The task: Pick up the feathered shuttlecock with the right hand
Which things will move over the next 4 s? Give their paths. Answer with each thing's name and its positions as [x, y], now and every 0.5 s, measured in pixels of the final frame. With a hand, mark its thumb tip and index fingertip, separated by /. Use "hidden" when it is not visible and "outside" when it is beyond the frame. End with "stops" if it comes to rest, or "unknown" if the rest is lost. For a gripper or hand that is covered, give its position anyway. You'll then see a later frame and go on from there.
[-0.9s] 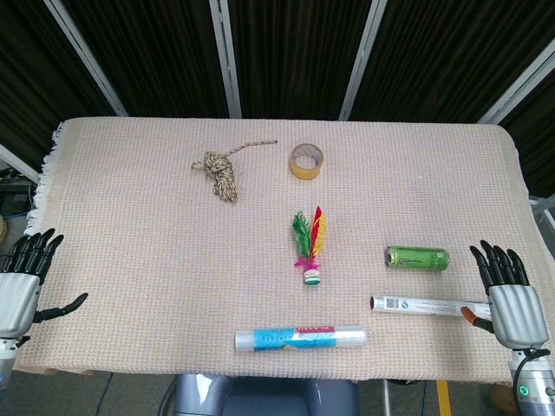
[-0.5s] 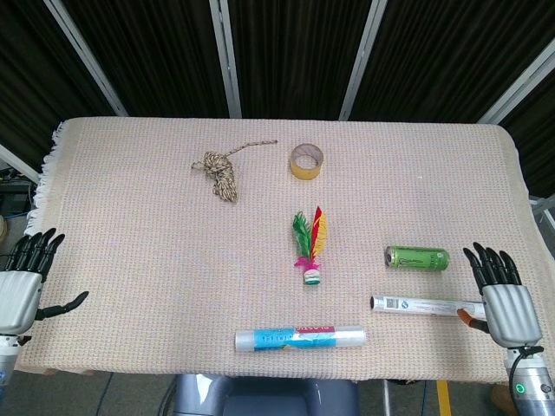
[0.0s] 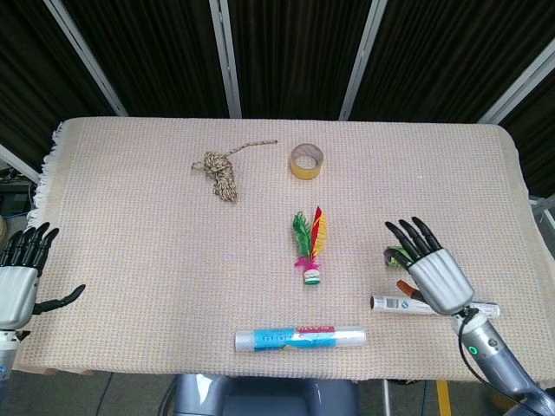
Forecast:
feathered shuttlecock: [310, 246] [310, 246] [310, 246] [310, 246] [303, 246] [303, 248] [312, 259] [336, 294] [343, 311]
left robot hand: [85, 285]/[58, 229] [83, 279]/[57, 226] [73, 275]/[43, 223] [68, 272]/[37, 223] [67, 271]/[36, 223] [66, 270]/[36, 222] [69, 270]/[40, 222] [76, 274]/[50, 223] [81, 276]/[56, 224]
right robot hand: [398, 283]/[386, 223] [351, 271]/[329, 245] [322, 253]/[300, 229] [311, 240]/[296, 221] [308, 234]/[293, 217] [306, 233]/[293, 217] [318, 244]/[305, 227] [355, 271]/[345, 255] [391, 275]/[376, 252]

